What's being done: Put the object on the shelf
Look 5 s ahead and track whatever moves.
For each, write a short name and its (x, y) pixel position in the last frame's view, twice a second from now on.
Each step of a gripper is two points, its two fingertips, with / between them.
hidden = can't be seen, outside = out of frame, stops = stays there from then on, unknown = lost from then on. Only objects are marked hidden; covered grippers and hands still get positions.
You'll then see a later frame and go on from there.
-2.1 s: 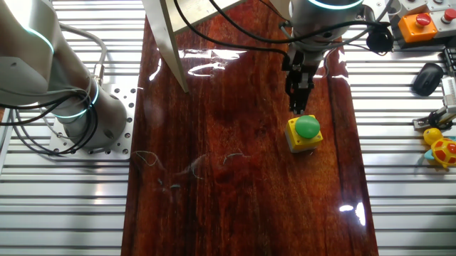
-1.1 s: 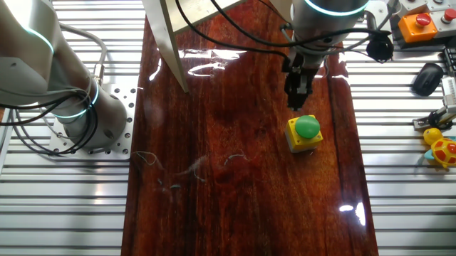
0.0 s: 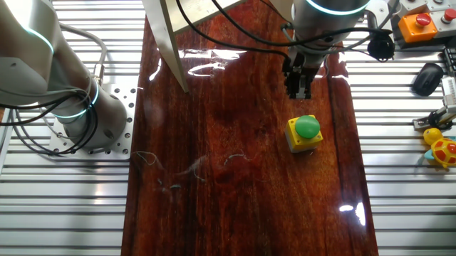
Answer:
gripper: (291, 94)/(291, 94) (291, 94)/(291, 94) (291, 94)/(291, 94) (291, 93)/(291, 93) (290, 93)/(290, 93) (290, 94)/(290, 94) (290, 94)/(290, 94) (290, 94)/(290, 94) (297, 103)/(297, 103) (310, 114)/(310, 114) (312, 115)/(312, 115)

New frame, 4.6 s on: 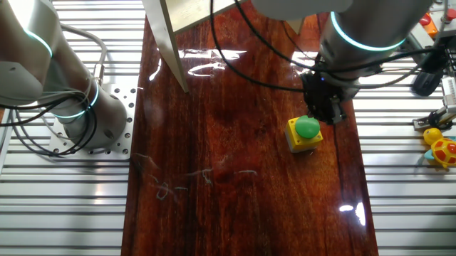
gripper: (311, 115)/(311, 115) (311, 115)/(311, 115) (312, 115)/(312, 115) (317, 118)/(317, 119) (317, 118)/(322, 133) (315, 110)/(326, 141) (317, 106)/(327, 143) (316, 106)/(327, 143) (308, 109)/(318, 146) (307, 114)/(316, 150) (303, 115)/(312, 150)

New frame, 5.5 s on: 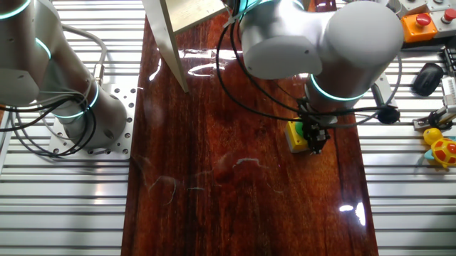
yellow box with green button: (304, 134) (303, 131) (302, 124) (303, 127) (304, 129) (303, 130) (303, 130) (295, 126) (289, 108) (288, 95) (289, 88)
gripper: (303, 120)/(310, 147) (305, 119)/(311, 146) (304, 109)/(312, 136) (303, 111)/(313, 140) (305, 112)/(318, 141) (302, 113)/(319, 140) (303, 113)/(319, 140) (294, 111)/(310, 138) (289, 82)/(304, 112) stops

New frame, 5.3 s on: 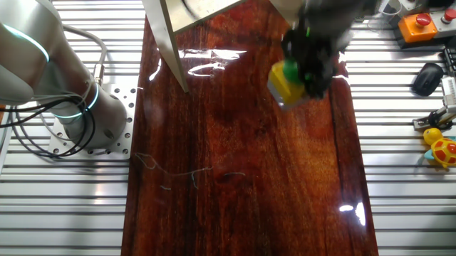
yellow box with green button: (290, 84) (280, 43) (281, 41) (285, 15) (286, 7) (281, 3) (273, 1) (272, 1) (260, 1) (254, 1) (251, 0)
gripper: (288, 65)/(305, 95) (279, 21)/(298, 53) (280, 20)/(300, 51) outside/(301, 23) outside/(300, 13) outside/(295, 9) outside outside outside outside outside

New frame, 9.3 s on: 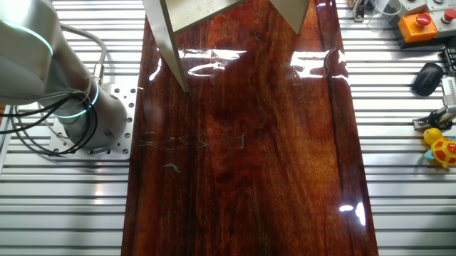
gripper: outside outside outside outside outside outside (281, 10)/(281, 10) (287, 21)/(287, 21) (303, 54)/(303, 54) (302, 54)/(302, 54) (309, 76)/(309, 76)

